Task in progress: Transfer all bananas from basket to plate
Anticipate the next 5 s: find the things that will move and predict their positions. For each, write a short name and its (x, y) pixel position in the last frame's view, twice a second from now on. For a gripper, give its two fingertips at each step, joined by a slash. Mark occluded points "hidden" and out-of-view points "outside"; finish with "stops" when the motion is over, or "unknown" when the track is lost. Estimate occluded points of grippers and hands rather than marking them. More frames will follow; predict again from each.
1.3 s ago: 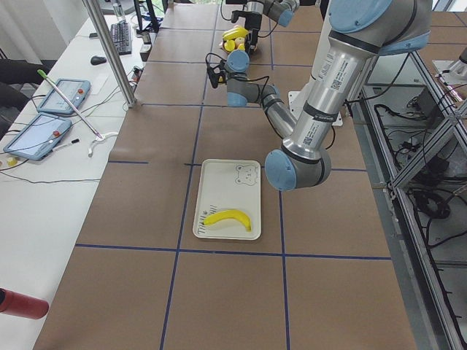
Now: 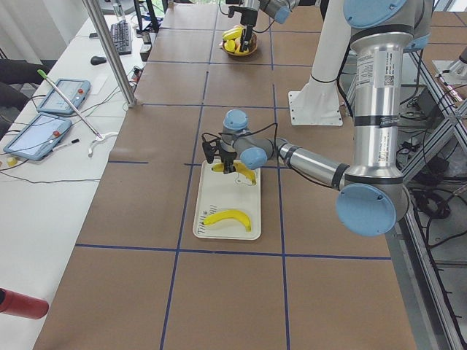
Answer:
yellow banana: (237, 170) (233, 182) (229, 194) stops
robot's left gripper: (223, 184)/(220, 178) (222, 195)/(219, 186) (221, 192)/(215, 174) (216, 173)/(212, 154) (215, 165)/(211, 146) (215, 162)/(211, 143) stops
robot's right gripper: (243, 50)/(240, 51) (243, 50)/(240, 51) (241, 47)/(239, 49) (235, 34)/(234, 35) (237, 26)/(236, 22) (238, 24)/(239, 18) (239, 28)/(239, 22) (241, 33)/(242, 27) stops

